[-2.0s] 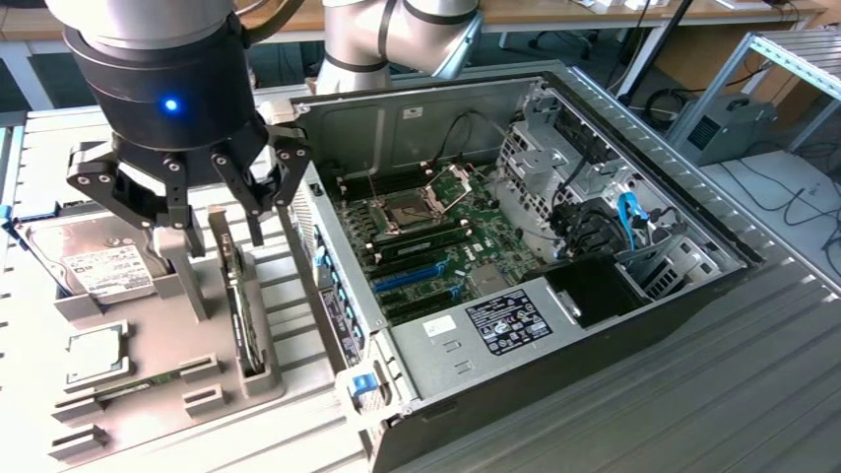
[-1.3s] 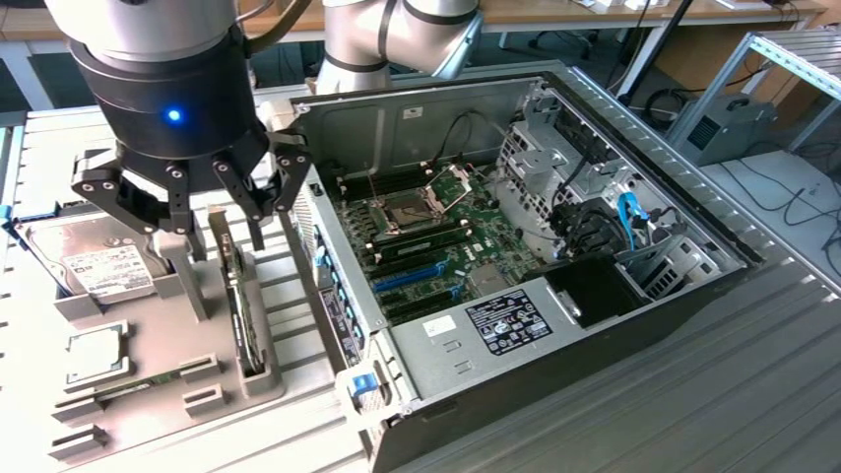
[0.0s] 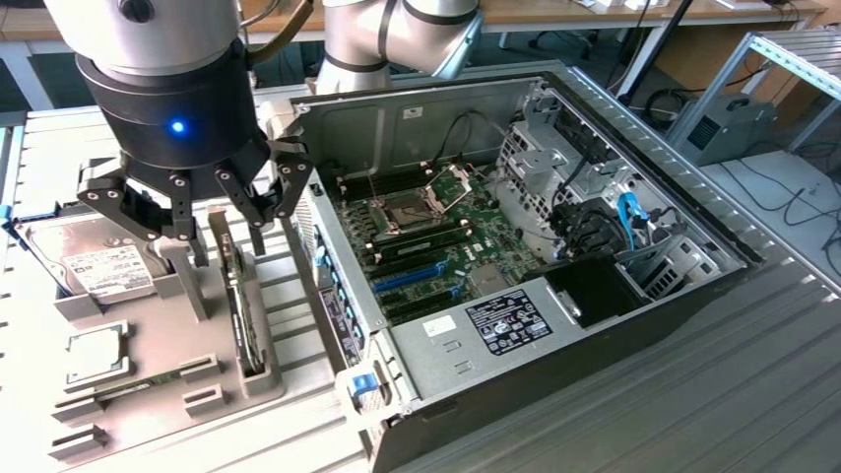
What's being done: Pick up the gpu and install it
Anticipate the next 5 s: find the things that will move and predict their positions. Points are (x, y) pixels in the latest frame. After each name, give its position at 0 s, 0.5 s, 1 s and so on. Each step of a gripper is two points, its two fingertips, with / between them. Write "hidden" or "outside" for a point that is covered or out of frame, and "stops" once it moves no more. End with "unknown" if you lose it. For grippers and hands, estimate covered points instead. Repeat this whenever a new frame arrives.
gripper: (257, 249)/(207, 259) (258, 251)/(208, 261) (258, 253)/(208, 262) (258, 254)/(209, 264) (259, 257)/(210, 266) (259, 259)/(210, 269) (260, 260)/(211, 270) (261, 267)/(213, 277) (263, 274)/(216, 285) (265, 282)/(218, 292) (265, 283)/(218, 293)

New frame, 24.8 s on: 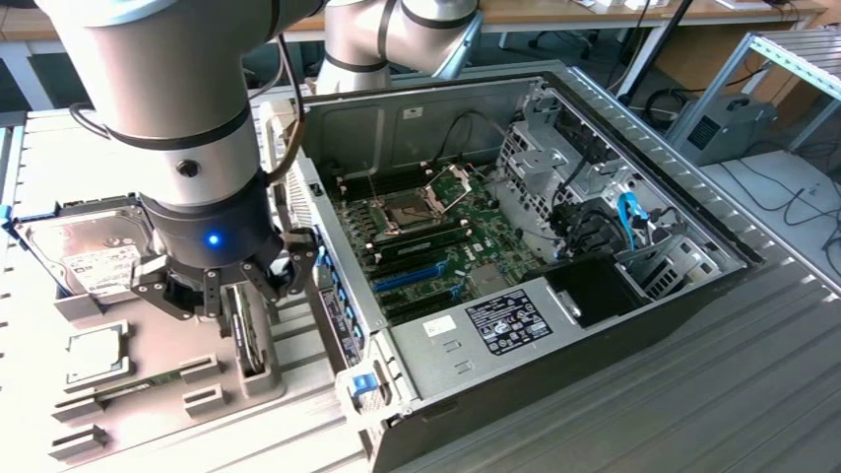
gripper: (274, 320)/(231, 330) (274, 321)/(231, 331) (274, 322)/(232, 333) (271, 315)/(230, 326) (263, 307)/(222, 317) (262, 307)/(222, 317) (259, 302)/(219, 312) stops

